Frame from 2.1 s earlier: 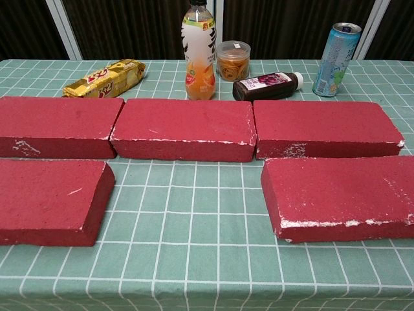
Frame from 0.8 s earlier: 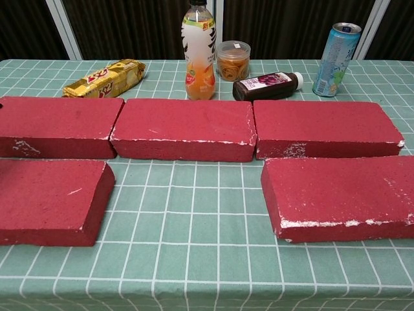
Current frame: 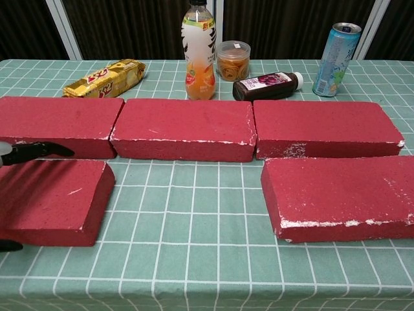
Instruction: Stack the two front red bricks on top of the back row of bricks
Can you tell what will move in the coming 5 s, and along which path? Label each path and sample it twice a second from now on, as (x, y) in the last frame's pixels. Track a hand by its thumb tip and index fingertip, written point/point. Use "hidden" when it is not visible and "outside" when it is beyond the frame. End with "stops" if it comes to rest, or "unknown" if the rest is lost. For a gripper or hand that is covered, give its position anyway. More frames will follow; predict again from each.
red brick: (49, 201) (49, 201) (49, 200) (47, 161) (56, 107) (78, 97) (82, 100) (90, 102) (94, 105) (95, 108) (97, 108)
left robot hand: (22, 246)/(74, 154) (29, 243)/(76, 155) (28, 240)/(72, 151) (22, 201)/(65, 110) (43, 141)/(79, 58) (98, 122)/(125, 56) (108, 123)/(133, 63) (117, 125)/(139, 66) (120, 129)/(144, 69) (122, 131)/(144, 72) (123, 133)/(146, 73)

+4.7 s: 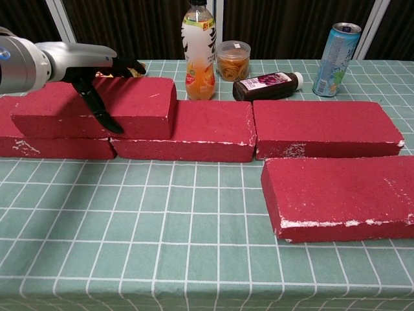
left robot hand: (123, 132)/(145, 73) (124, 133)/(148, 73) (124, 134)/(148, 75) (120, 133)/(148, 75) (91, 119)/(118, 48) outside outside outside outside outside outside
right robot hand: outside outside outside outside outside outside (413, 204)/(392, 122) (413, 232)/(355, 148) (403, 237)/(342, 153) (394, 240)/(335, 155) (390, 240)/(334, 153)

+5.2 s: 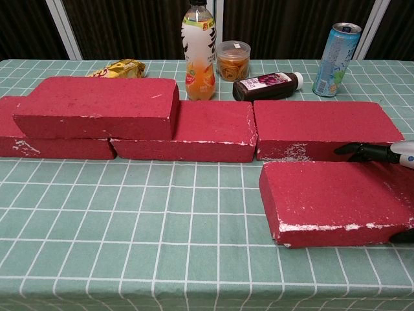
red brick with chipped white edge: (340, 203) (339, 136) (312, 89) (279, 91) (263, 100) (260, 104) (256, 106) (251, 106) (250, 106) stops
right robot hand: (390, 239)/(334, 152) (393, 178)/(343, 83) (343, 121)/(302, 47) (301, 117)/(264, 55) (283, 124)/(249, 66) (279, 128)/(247, 70) (274, 130)/(244, 73) (269, 130)/(240, 72) (268, 131)/(239, 73) stops

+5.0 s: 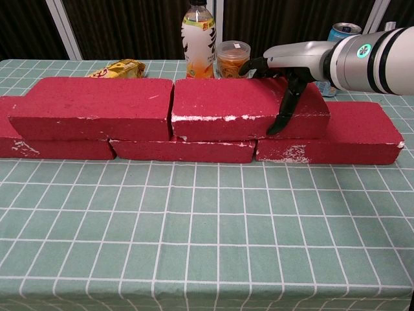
right robot hand: (267, 133)/(239, 74) (270, 134)/(239, 74) (261, 127)/(231, 62) (238, 129)/(211, 61) (236, 122)/(212, 53) (272, 95)/(248, 22) (315, 81)/(298, 12) (329, 92)/(315, 30) (322, 101)/(306, 41) (321, 105)/(304, 44) (321, 106)/(300, 45)

